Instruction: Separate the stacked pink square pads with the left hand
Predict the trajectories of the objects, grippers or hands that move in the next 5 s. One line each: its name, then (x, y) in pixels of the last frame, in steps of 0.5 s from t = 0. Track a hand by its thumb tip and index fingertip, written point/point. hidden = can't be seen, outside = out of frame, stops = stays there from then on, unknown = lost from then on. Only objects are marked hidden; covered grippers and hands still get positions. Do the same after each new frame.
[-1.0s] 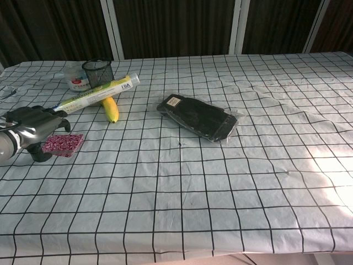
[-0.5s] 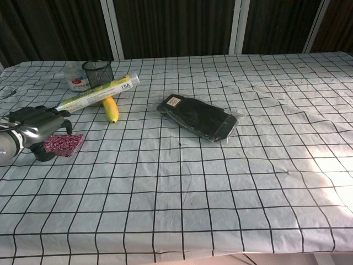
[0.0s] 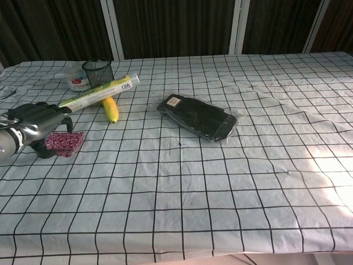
pink patterned square pad: (64, 140) (33, 140) (18, 165) (20, 172) stops
pink patterned square pad: (61, 145) (61, 145) (61, 145) (61, 145) (61, 145) (61, 145) (61, 145) (62, 145) (62, 145) (62, 141) (72, 158)
left robot hand: (56, 151)/(70, 131) (24, 152)/(41, 129) (8, 178)/(28, 154) (10, 176)/(38, 135) (35, 163)/(59, 123) (44, 160)/(64, 127) (47, 159)/(63, 131) (50, 157)/(65, 134) (53, 156)/(67, 136) (54, 153)/(67, 132) (61, 170)/(79, 146)

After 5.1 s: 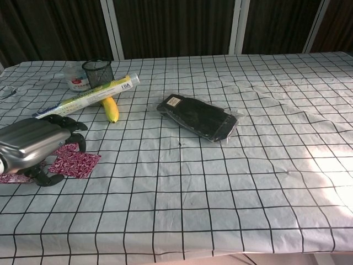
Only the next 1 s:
pink patterned square pad: (75, 165) (73, 179) (73, 179)
left robot hand: (63, 177)/(83, 151) (58, 192)/(89, 145) (13, 182)/(47, 125)

